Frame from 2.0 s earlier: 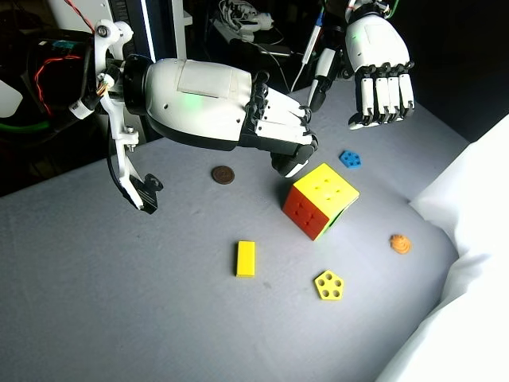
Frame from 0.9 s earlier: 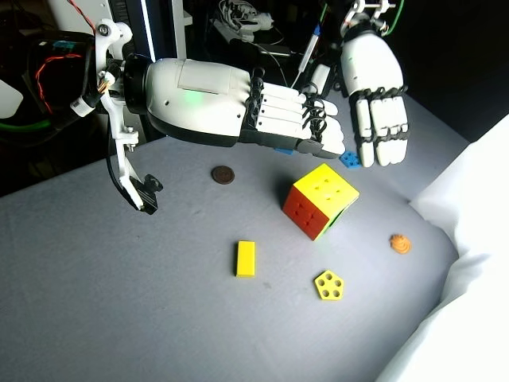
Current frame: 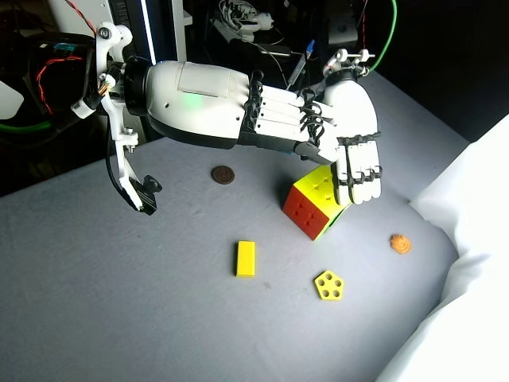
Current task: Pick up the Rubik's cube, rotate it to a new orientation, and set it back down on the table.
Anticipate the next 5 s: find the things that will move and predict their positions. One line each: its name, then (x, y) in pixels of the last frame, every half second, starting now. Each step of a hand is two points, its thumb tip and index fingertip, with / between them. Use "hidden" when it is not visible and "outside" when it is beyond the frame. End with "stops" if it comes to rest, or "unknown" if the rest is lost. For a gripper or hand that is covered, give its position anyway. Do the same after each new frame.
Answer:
left robot hand: (280, 127)/(333, 115) (280, 127)/(332, 114) (278, 127)/(331, 114) (279, 128)/(331, 114) (278, 129)/(329, 117) (277, 129)/(329, 115) (277, 129)/(328, 115) (277, 129)/(328, 115) (276, 129)/(327, 114) (275, 129)/(326, 116) (271, 134)/(324, 122)
right robot hand: (304, 156)/(344, 203) (309, 171)/(357, 220) (308, 177)/(351, 228) (306, 180)/(353, 233) (312, 178)/(358, 234) (311, 179)/(358, 233) (310, 179)/(354, 233) (311, 179)/(356, 232) (312, 178)/(355, 230) (312, 176)/(346, 222) (314, 167)/(348, 216)

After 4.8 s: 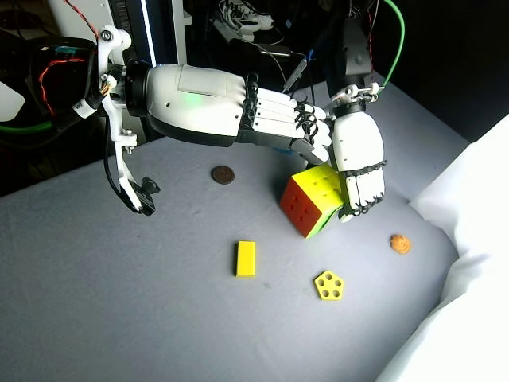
Rubik's cube: (317, 199) (327, 188) (325, 183) (325, 182) (328, 183) (331, 183) (333, 184) (335, 183) (337, 183) stops
left robot hand: (275, 129)/(325, 116) (265, 141)/(321, 130) (255, 148)/(310, 145) (257, 145)/(308, 138) (267, 150)/(314, 143) (278, 158)/(322, 152) (278, 160)/(322, 154) (277, 163)/(320, 158) (277, 163)/(320, 159) (275, 165)/(316, 162) (273, 167)/(313, 166)
right robot hand: (309, 174)/(342, 220) (321, 156)/(356, 209) (315, 149)/(356, 204) (315, 149)/(355, 202) (317, 149)/(358, 203) (320, 150)/(361, 205) (321, 151)/(363, 205) (321, 152)/(365, 205) (322, 153)/(366, 205) (323, 155)/(368, 205) (324, 156)/(371, 205)

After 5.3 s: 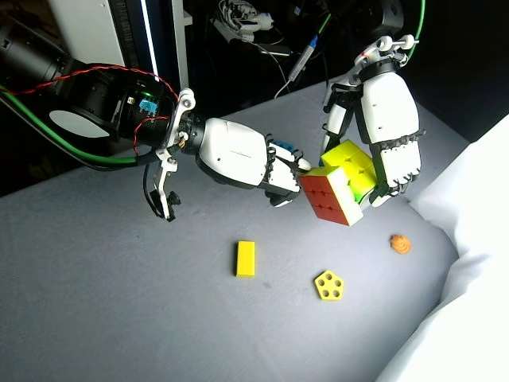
Rubik's cube: (341, 183) (344, 183) (346, 183) (347, 183) (348, 184) (348, 184) (350, 184) (350, 185) (348, 185) (340, 186) (332, 192)
left robot hand: (272, 169)/(312, 168) (275, 172)/(314, 169) (275, 174)/(313, 173) (273, 177)/(310, 181) (274, 179)/(312, 181) (275, 180)/(313, 182) (276, 181)/(314, 184) (276, 183)/(313, 186) (274, 181)/(310, 182) (275, 170)/(317, 166) (286, 155)/(338, 142)
right robot hand: (325, 158)/(373, 205) (329, 156)/(376, 205) (331, 156)/(378, 205) (332, 156)/(379, 205) (333, 157)/(381, 205) (334, 157)/(383, 205) (334, 158)/(384, 205) (335, 159)/(385, 205) (334, 158)/(382, 205) (328, 157)/(372, 207) (324, 157)/(363, 210)

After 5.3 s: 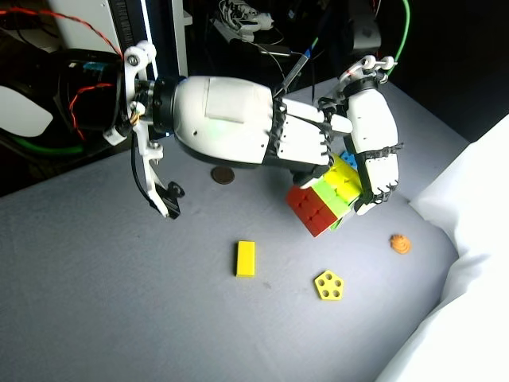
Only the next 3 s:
Rubik's cube: (327, 195) (323, 198) (318, 201) (315, 204) stops
left robot hand: (293, 146)/(351, 127) (293, 149)/(349, 134) (294, 152)/(348, 141) (294, 155)/(346, 146) (294, 155)/(342, 148) (293, 156)/(336, 155) (293, 157)/(332, 162)
right robot hand: (322, 158)/(357, 213) (318, 162)/(357, 215) (314, 167)/(357, 218) (310, 170)/(356, 220) (305, 160)/(357, 214) (307, 146)/(370, 196) (309, 135)/(381, 181)

